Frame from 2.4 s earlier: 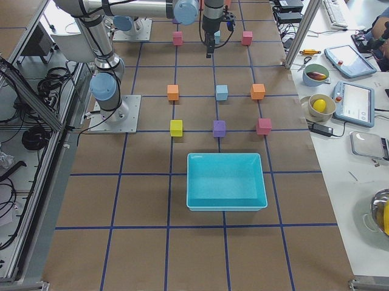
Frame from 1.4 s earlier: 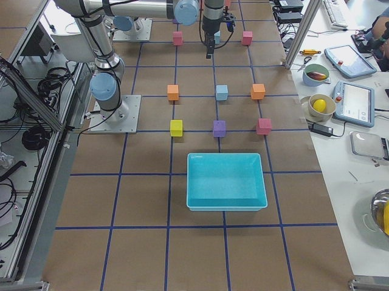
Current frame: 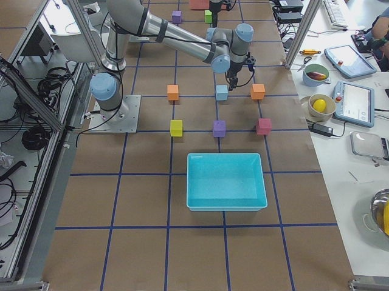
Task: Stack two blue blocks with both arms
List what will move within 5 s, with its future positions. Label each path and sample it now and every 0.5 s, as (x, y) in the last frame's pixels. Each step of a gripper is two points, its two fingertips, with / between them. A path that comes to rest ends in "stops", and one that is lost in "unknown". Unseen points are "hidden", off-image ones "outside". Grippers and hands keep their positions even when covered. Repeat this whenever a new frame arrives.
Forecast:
light blue block: (222, 93) (222, 93) (221, 93) (221, 90) (221, 87) (210, 65) (204, 64) (197, 62) stops
light blue block: hidden hidden (215, 37) (215, 37) (215, 37) hidden hidden (216, 35) (216, 32) (216, 28) hidden
right gripper: (230, 90)/(230, 85) (227, 94)/(226, 87) (224, 97)/(223, 90) (223, 93)/(222, 87) (222, 90)/(222, 84) (211, 68)/(211, 62) (204, 66)/(204, 61) (198, 65)/(198, 59) (197, 66)/(197, 59) (197, 66)/(197, 60) (202, 66)/(202, 60)
left gripper: (215, 28)/(215, 23) (214, 33)/(214, 28) (214, 38)/(214, 32) (215, 38)/(215, 32) (215, 38)/(215, 33) (215, 39)/(215, 34) (215, 38)/(215, 33) (216, 37)/(216, 32) (216, 34)/(216, 29) (215, 32)/(215, 27) (211, 36)/(211, 31)

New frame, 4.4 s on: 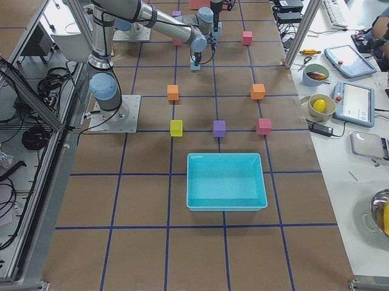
light blue block: (216, 28) hidden hidden hidden (194, 55) stops
right gripper: (196, 66)/(196, 59) (201, 66)/(201, 60) (206, 67)/(206, 61) (209, 64)/(209, 59) (212, 62)/(212, 57) (213, 61)/(213, 56) stops
left gripper: (216, 31)/(216, 26) (211, 35)/(211, 30) (207, 39)/(207, 34) (202, 47)/(202, 41) (196, 54)/(196, 49) (195, 57)/(195, 51) (196, 57)/(196, 51) (195, 57)/(195, 51) (194, 58)/(194, 52) (198, 53)/(198, 47) (205, 41)/(205, 36)

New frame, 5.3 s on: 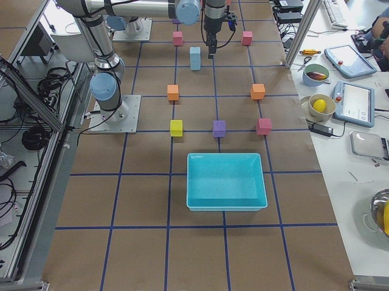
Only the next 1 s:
left gripper: (208, 35)/(208, 30) (211, 32)/(211, 27) (213, 29)/(213, 24)

